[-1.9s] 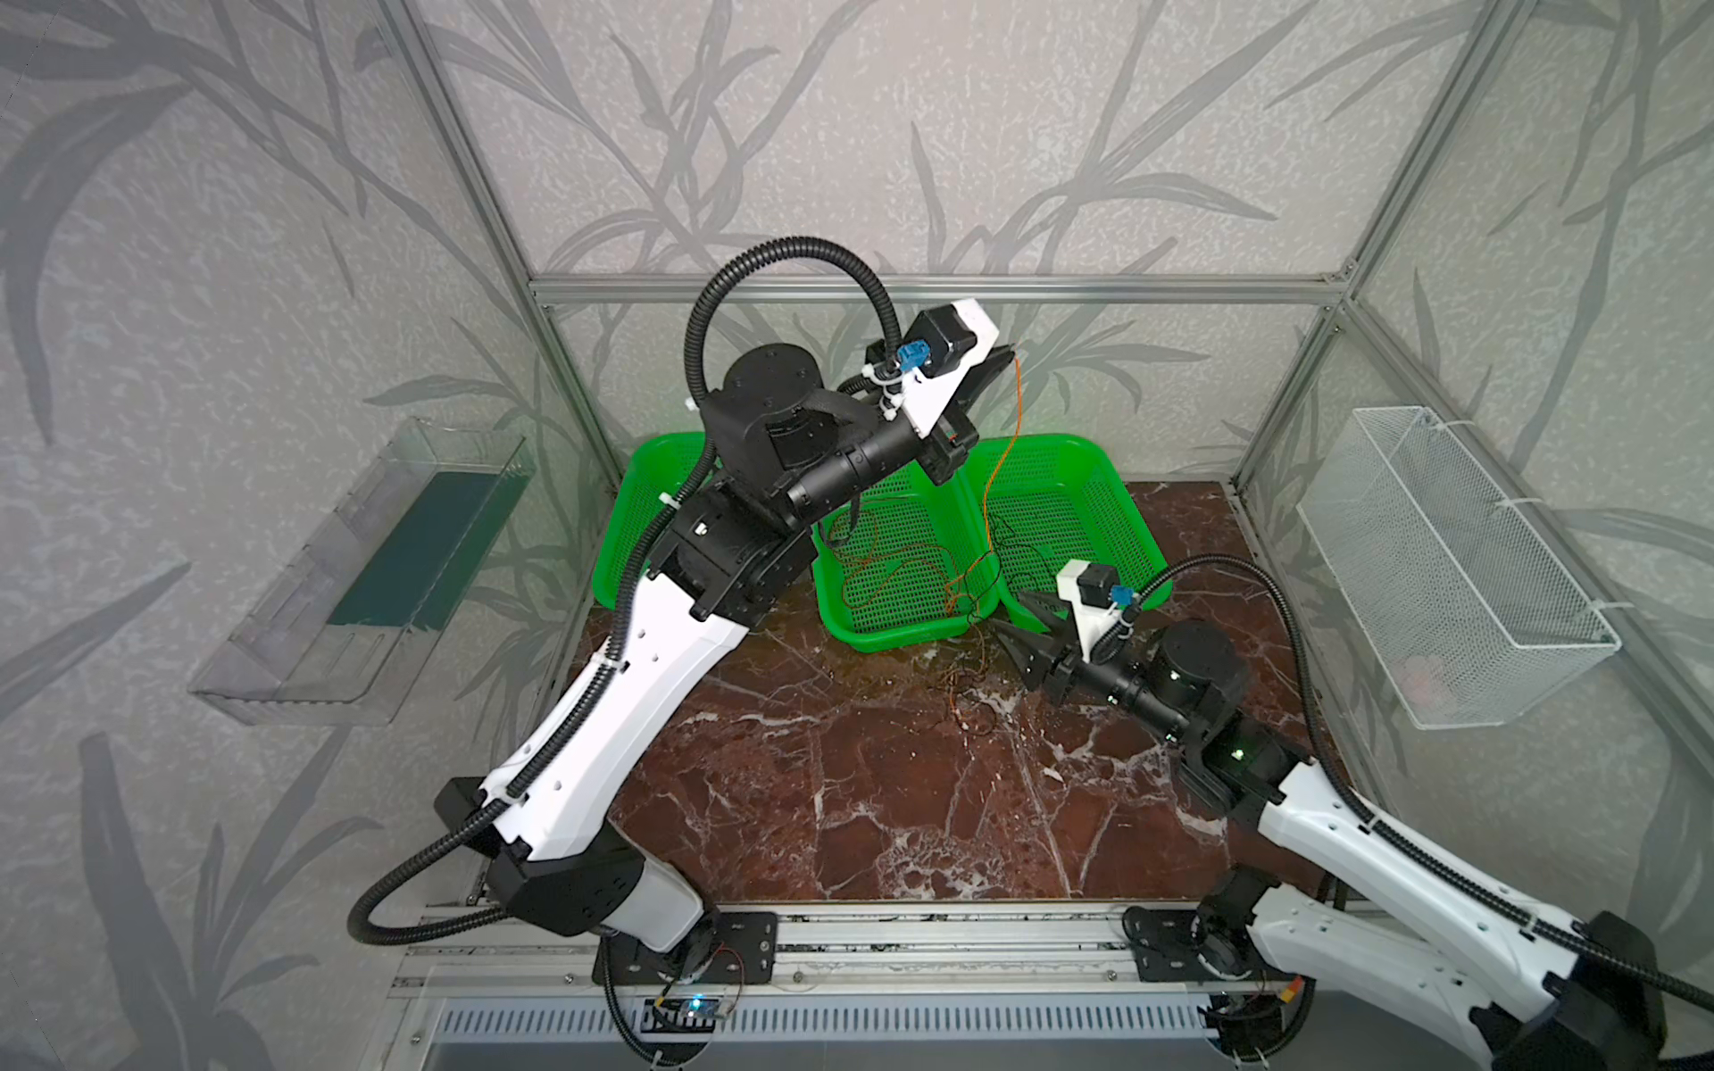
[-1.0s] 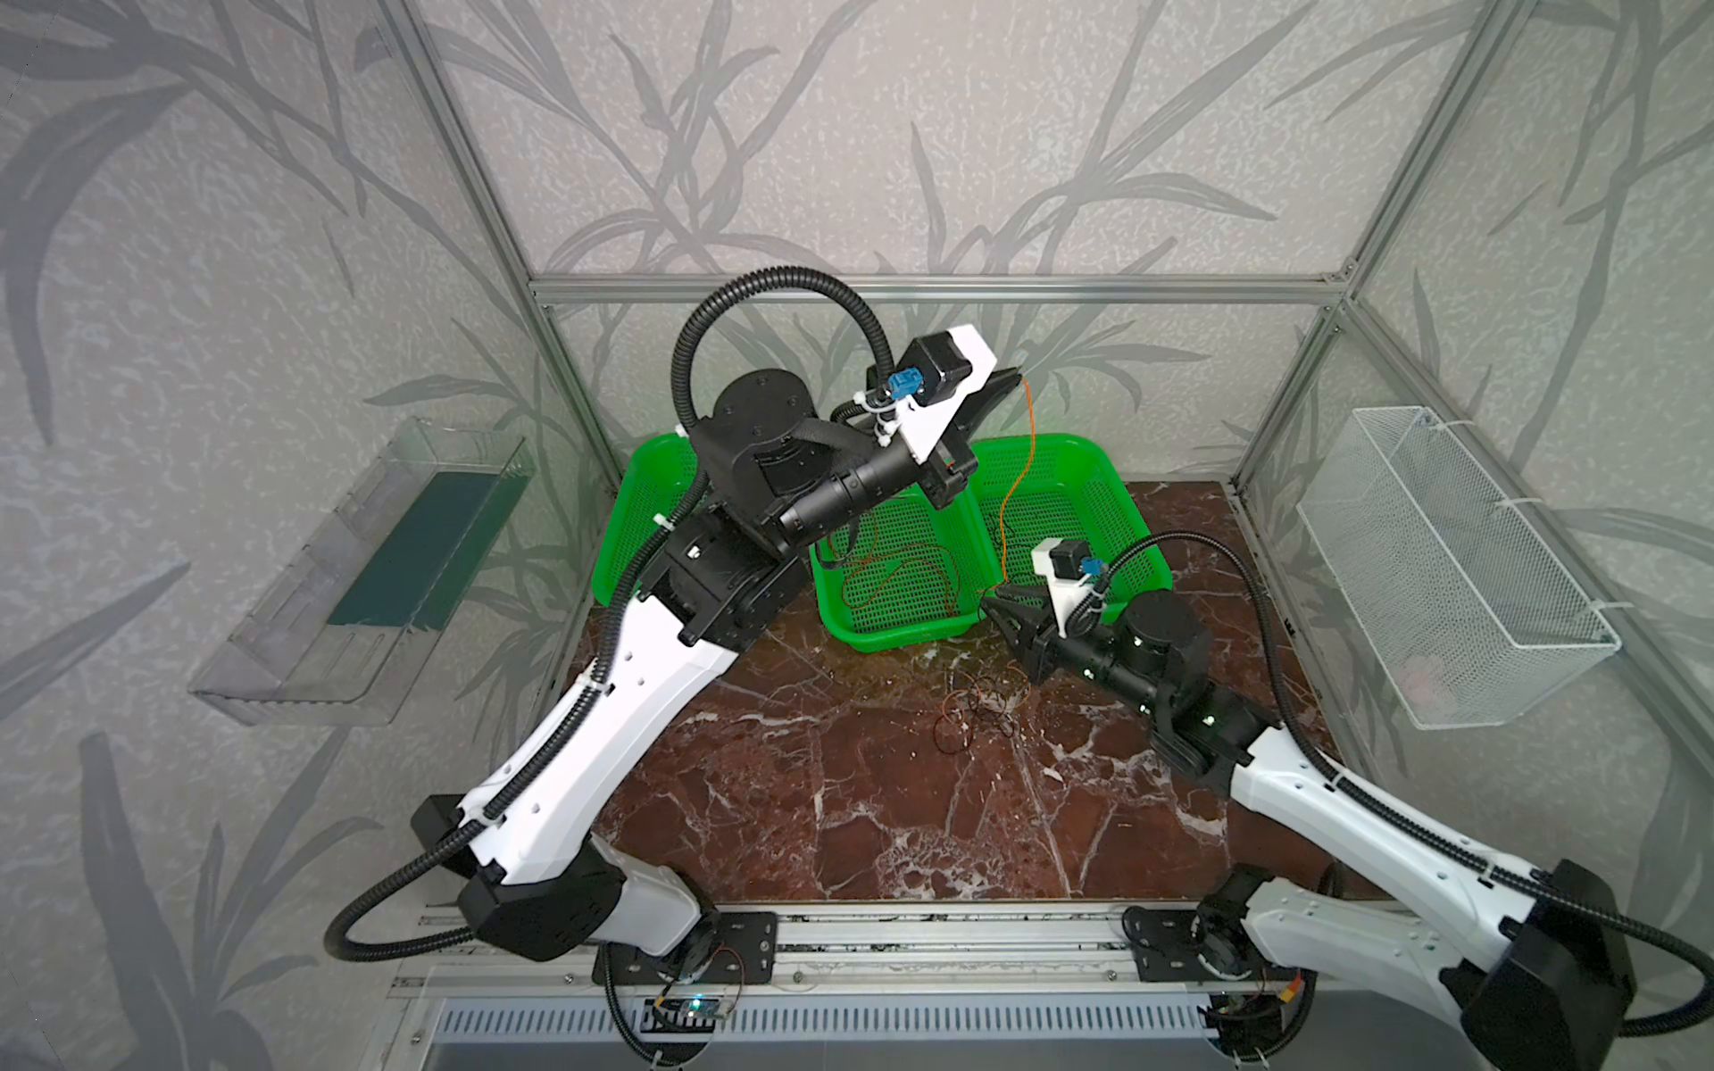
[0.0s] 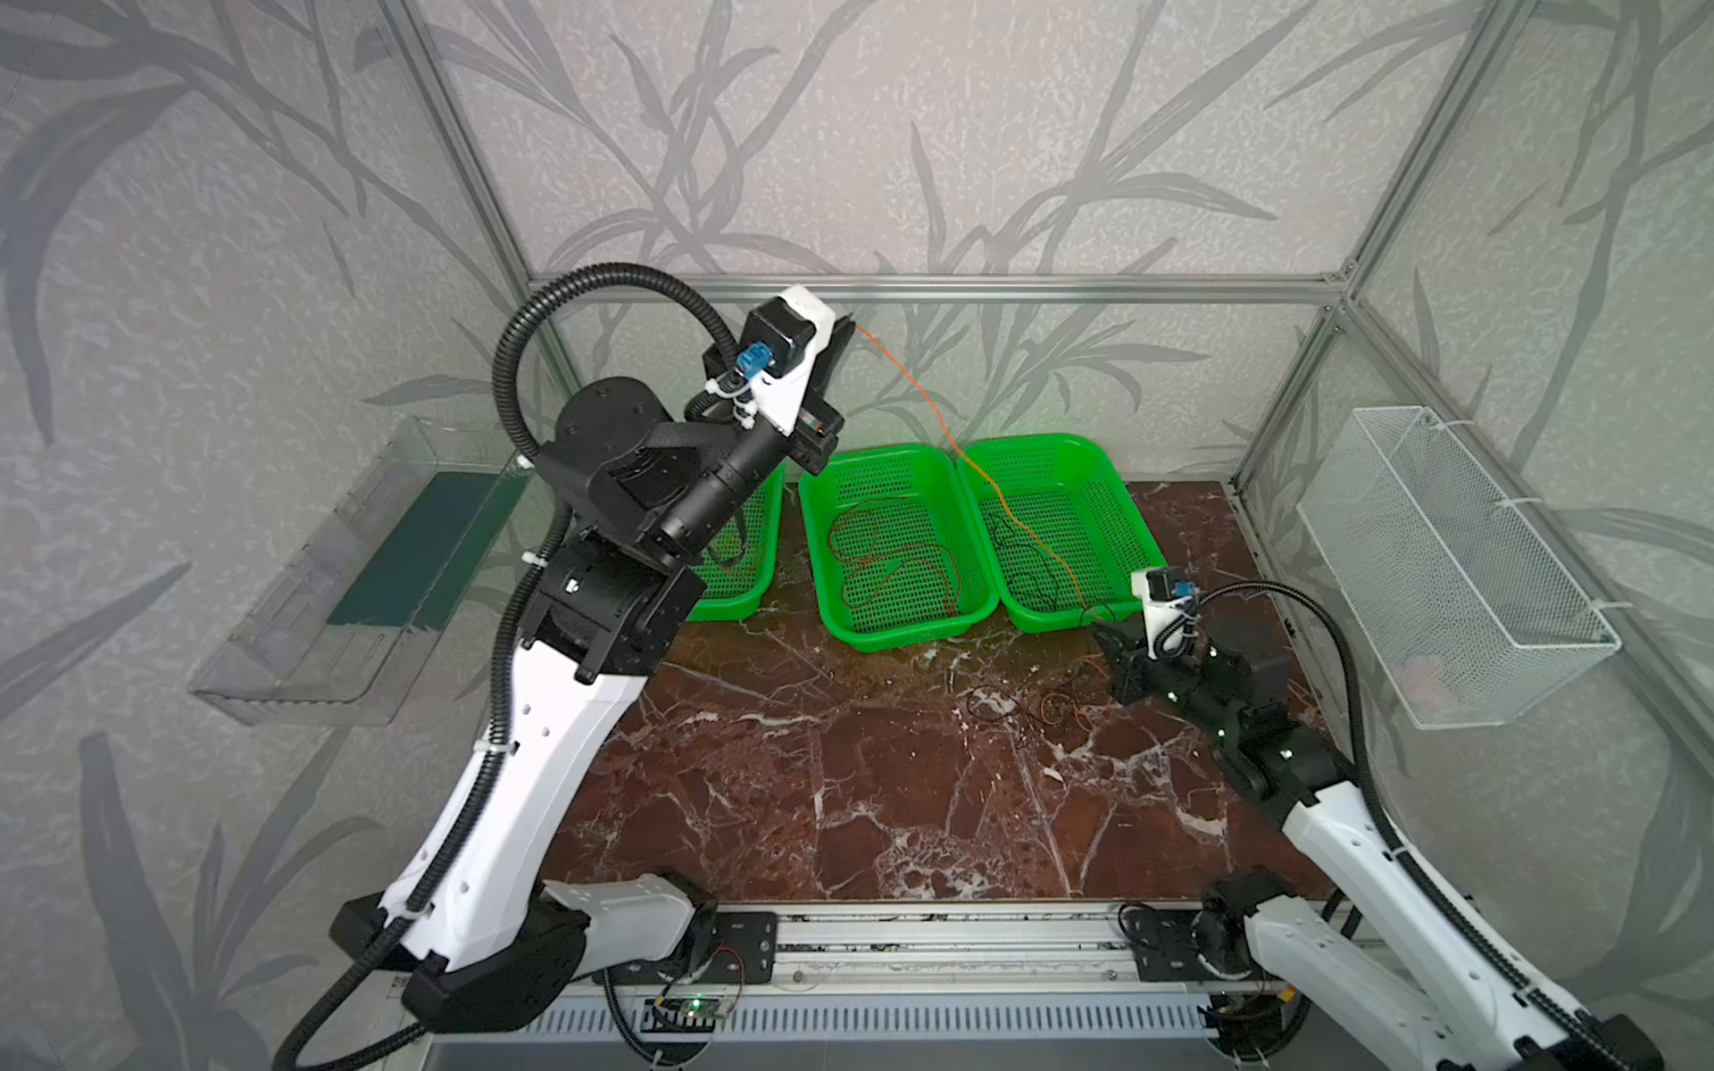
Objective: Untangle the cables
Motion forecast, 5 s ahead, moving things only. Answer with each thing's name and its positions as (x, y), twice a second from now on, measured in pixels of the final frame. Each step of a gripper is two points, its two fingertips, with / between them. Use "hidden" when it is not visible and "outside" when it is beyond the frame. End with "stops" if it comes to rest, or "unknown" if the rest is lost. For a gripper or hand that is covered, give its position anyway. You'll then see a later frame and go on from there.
orange cable: (1002, 501) (951, 504) (916, 497) (919, 494) (919, 602) (925, 665) (931, 677) (932, 677) (932, 677) (941, 673) (989, 623)
left gripper: (852, 321)/(854, 327) (752, 299)/(756, 302) (683, 280)/(688, 282) (675, 294)/(680, 296) (717, 448)/(723, 451) (758, 601)/(765, 613) (862, 653)/(872, 669) (1022, 661)/(1031, 677) (1081, 656)/(1087, 667) (1087, 651)/(1090, 657) (1034, 572)/(1037, 577)
right gripper: (1095, 627)/(1093, 632) (1125, 670)/(1124, 677) (1150, 686)/(1150, 694) (1163, 677)/(1163, 685) (1151, 671)/(1151, 679) (1142, 667)/(1142, 675) (1132, 662)/(1132, 670) (1130, 664)/(1130, 672) stops

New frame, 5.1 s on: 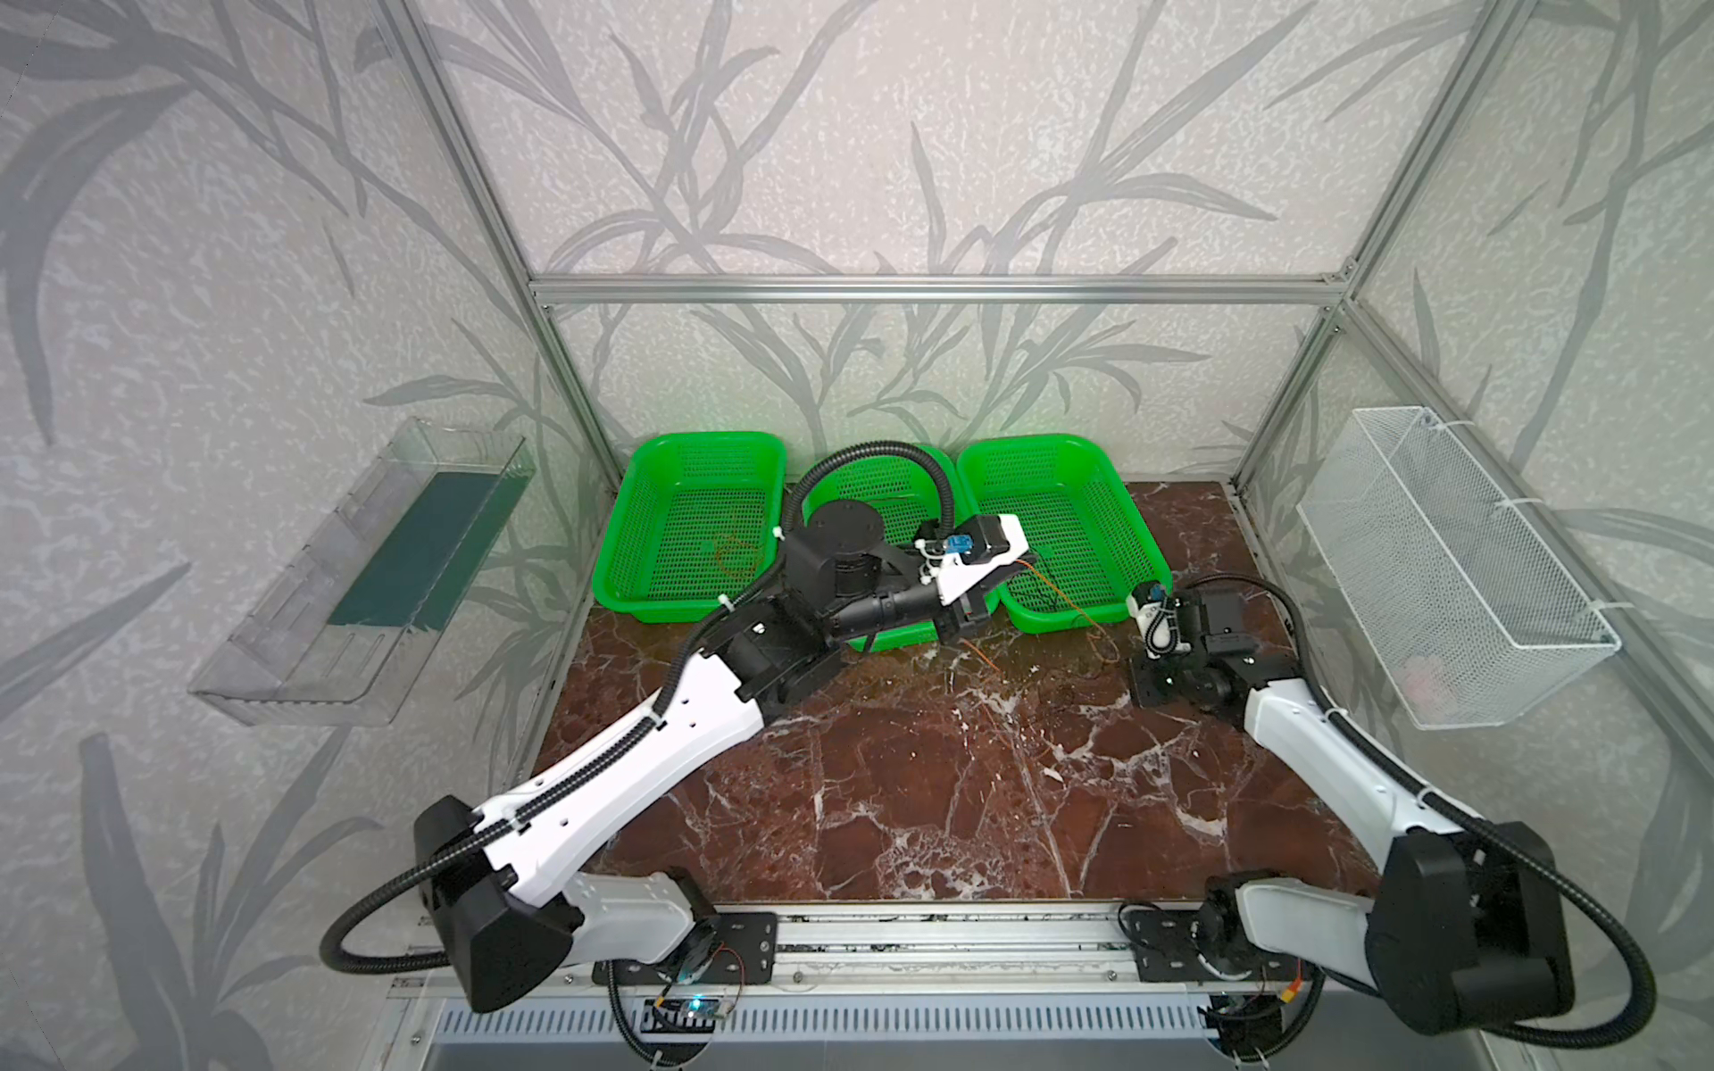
orange cable: (996, 616) (939, 563) (812, 517) (743, 474) (706, 474) (714, 519) (729, 547) stops
left gripper: (1026, 560)/(1028, 565) (930, 474)/(933, 480) (823, 343)/(827, 348) (754, 291)/(760, 297) (719, 298)/(725, 304) (697, 409)/(705, 414) (713, 462)/(719, 482) (750, 508)/(755, 533) (884, 598)/(887, 613) (996, 653)/(996, 666) (1030, 649)/(1030, 658)
right gripper: (1133, 677)/(1133, 685) (1125, 682)/(1125, 690) (1127, 688)/(1130, 700) (1120, 689)/(1126, 703) (1104, 690)/(1112, 708) (1101, 676)/(1109, 699) (1096, 651)/(1109, 683) (1087, 625)/(1102, 658) (1072, 603)/(1084, 630) (1055, 594)/(1065, 612) (1059, 592)/(1067, 607)

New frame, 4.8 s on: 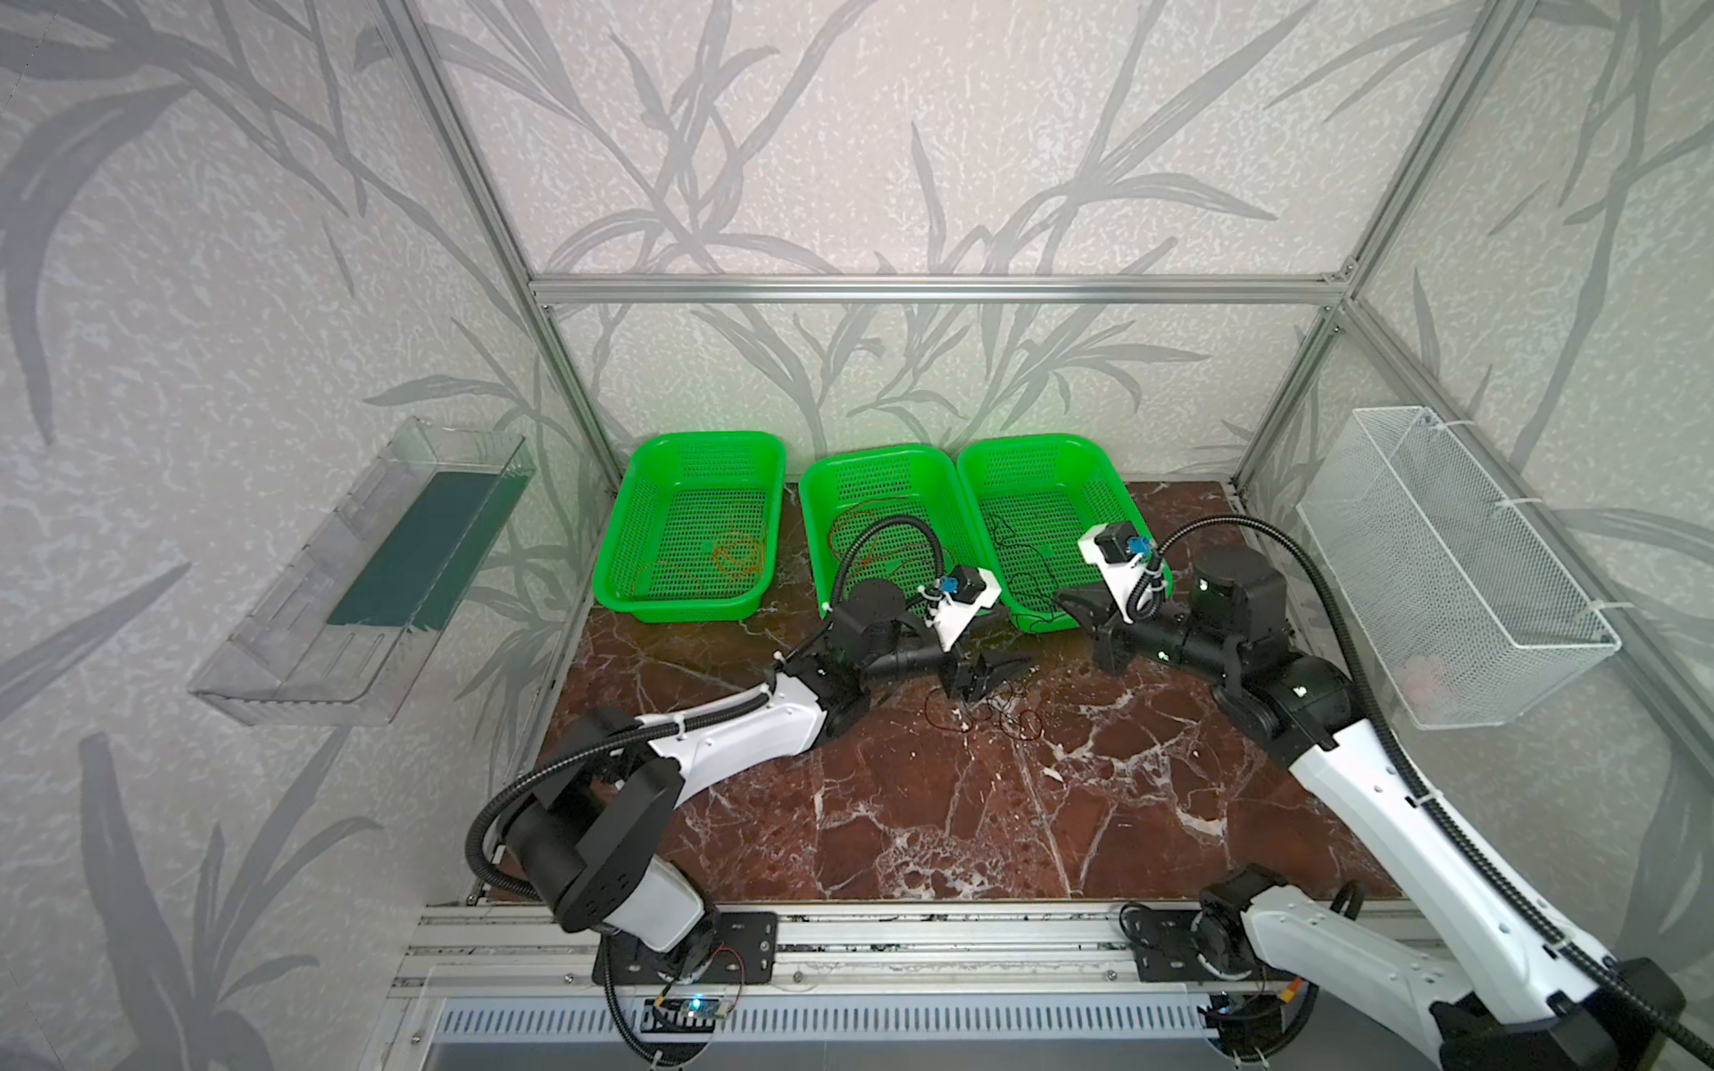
black cable: (1039, 675) (1039, 659) (1040, 634) (1044, 613) (1047, 605) (1042, 594) (1054, 581) (1066, 574) (1078, 579) (1071, 564) (1039, 516)
left gripper: (1028, 659)/(1028, 669) (1034, 629)/(1034, 636) (1038, 596)/(1038, 601) (1039, 574)/(1039, 580) (1039, 565)/(1039, 570) (1034, 546)/(1034, 552) (1052, 516)/(1052, 521) (1072, 503)/(1072, 509) (1092, 515)/(1092, 520) (1066, 489)/(1067, 495) (974, 414)/(976, 419)
right gripper: (1055, 594)/(1063, 610) (1067, 586)/(1074, 600) (1068, 595)/(1071, 606) (1067, 620)/(1067, 629) (1082, 629)/(1082, 637) (1085, 635)/(1085, 643) (1075, 648)/(1075, 656) (1063, 662)/(1063, 670) (1052, 663)/(1052, 672) (1066, 648)/(1066, 655) (1114, 640)/(1112, 647)

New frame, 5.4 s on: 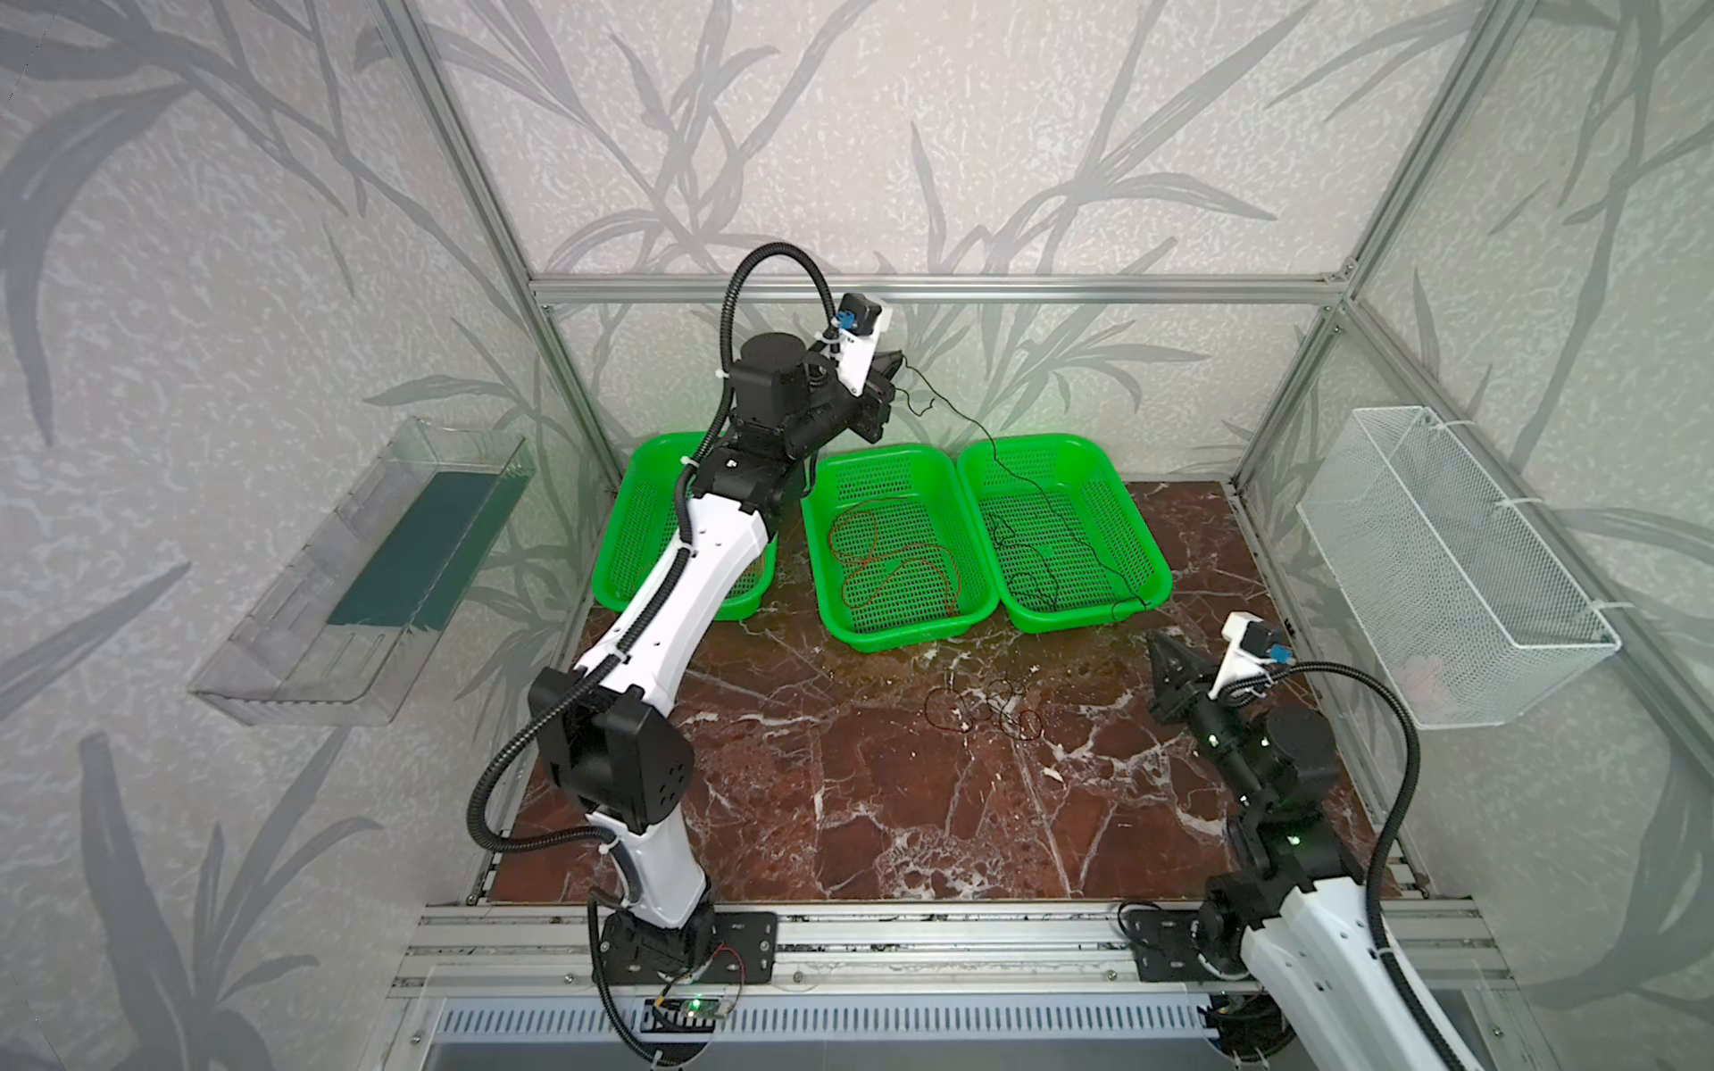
black cable: (1012, 477) (1017, 458) (1026, 456) (1047, 501) (1052, 525) (1055, 539) stops
left gripper: (900, 353)/(903, 359) (901, 338)/(904, 343) (921, 340)/(924, 346) (991, 391)/(994, 396) (1027, 456)/(1027, 463) (1034, 473)/(1032, 487) (1042, 495)/(1033, 518) (1003, 557)/(994, 576) (969, 614)/(962, 628) (950, 651)/(945, 661) (947, 651)/(945, 659)
right gripper: (1152, 635)/(1149, 640) (1167, 625)/(1163, 632) (1168, 605)/(1163, 614) (1130, 557)/(1127, 565) (1108, 548)/(1107, 556) (1106, 540)/(1108, 561) (1106, 536)/(1111, 569) (1064, 619)/(1074, 648) (1033, 661)/(1045, 686) (1017, 672)/(1030, 695) (1016, 682)/(1027, 698)

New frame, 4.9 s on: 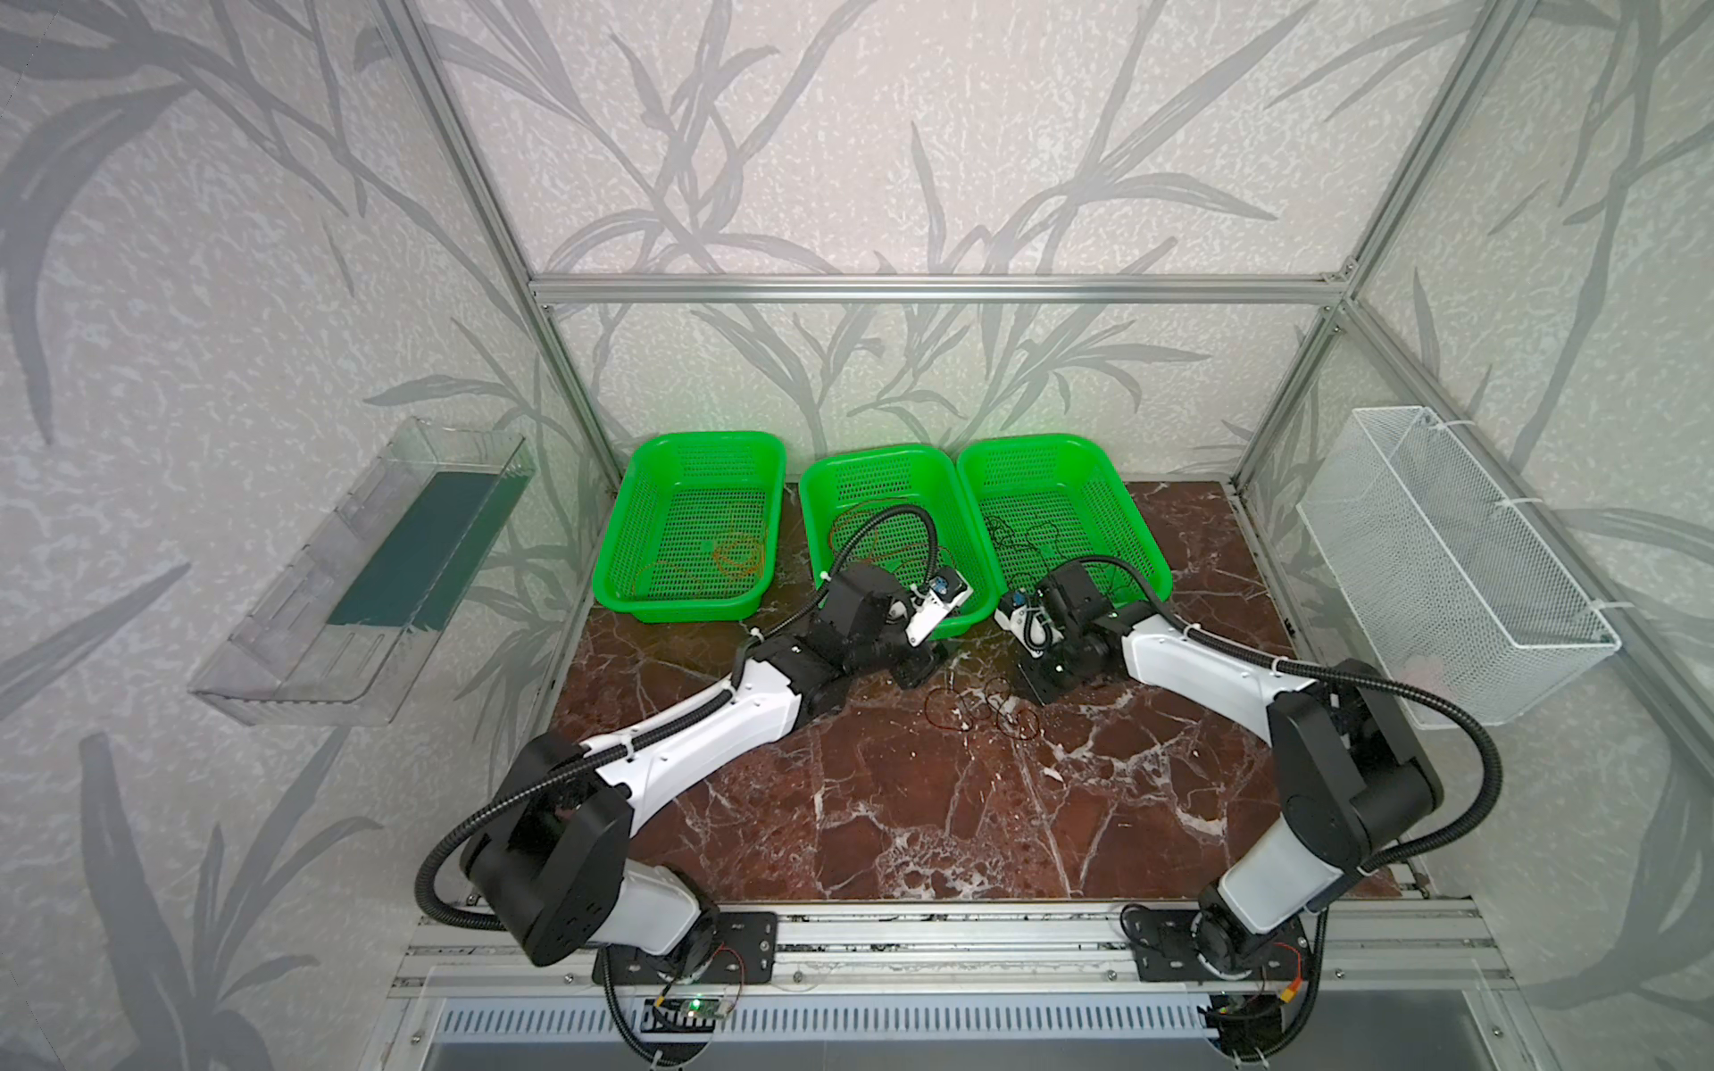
black cable: (986, 707) (980, 707) (1020, 601) (1025, 539) (1036, 529) (1056, 522) (1063, 508) (1077, 493) (1076, 504) stops
left gripper: (948, 651)/(945, 659) (945, 653)/(943, 659) (948, 648)/(945, 654) (971, 620)/(968, 626) (1001, 591)/(998, 596) (1034, 545)/(1032, 550) (1048, 503)/(1048, 508) (1055, 487)/(1055, 493) (1054, 510)/(1054, 515) (1053, 533)/(1053, 538) (1050, 530)/(1050, 535)
right gripper: (1015, 680)/(1028, 699) (1018, 691)/(1023, 696) (1078, 570)/(1081, 578) (1057, 477)/(1060, 485) (1050, 467)/(1053, 476) (1067, 461)/(1070, 469) (1091, 452)/(1094, 460) (1122, 450)/(1125, 458) (1112, 455)/(1114, 463) (1102, 460)/(1104, 468) (1094, 467)/(1097, 476)

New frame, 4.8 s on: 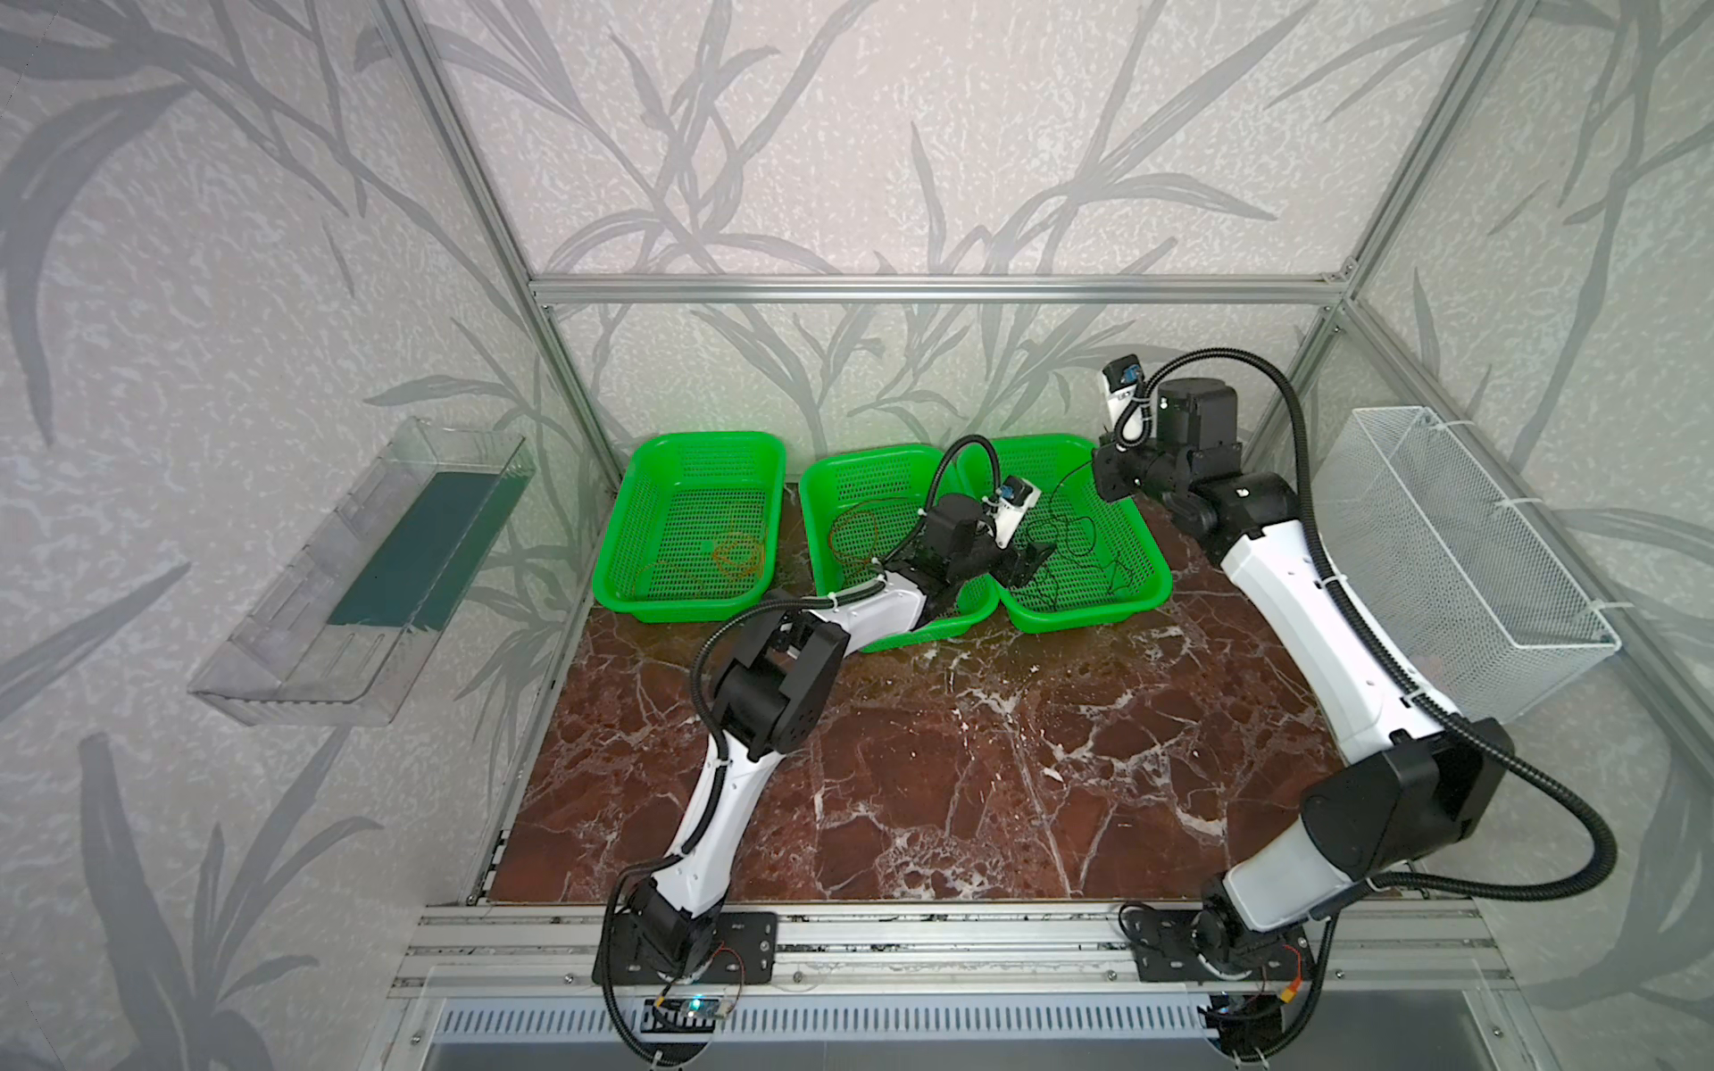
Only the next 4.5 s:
black cable: (1074, 522) (1066, 509) (1087, 479) (1062, 499) (1049, 513) (1046, 529) stops
left gripper: (1053, 546)/(1053, 552) (1047, 506)/(1047, 511) (1034, 501)/(1034, 506) (1004, 473)/(1004, 481) (1014, 465)/(1011, 481) (1024, 475)/(1016, 507) (1000, 519)/(983, 563) (801, 646)/(798, 685) (764, 659)/(764, 695) (761, 637)/(761, 672)
right gripper: (1095, 463)/(1098, 471) (1093, 474)/(1095, 482) (1170, 434)/(1170, 442) (1148, 524)/(1148, 532) (1122, 558)/(1121, 575) (1120, 548)/(1118, 581) (1117, 601)/(1117, 641) (1096, 646)/(1098, 684) (1086, 658)/(1088, 690) (1085, 659)/(1087, 691)

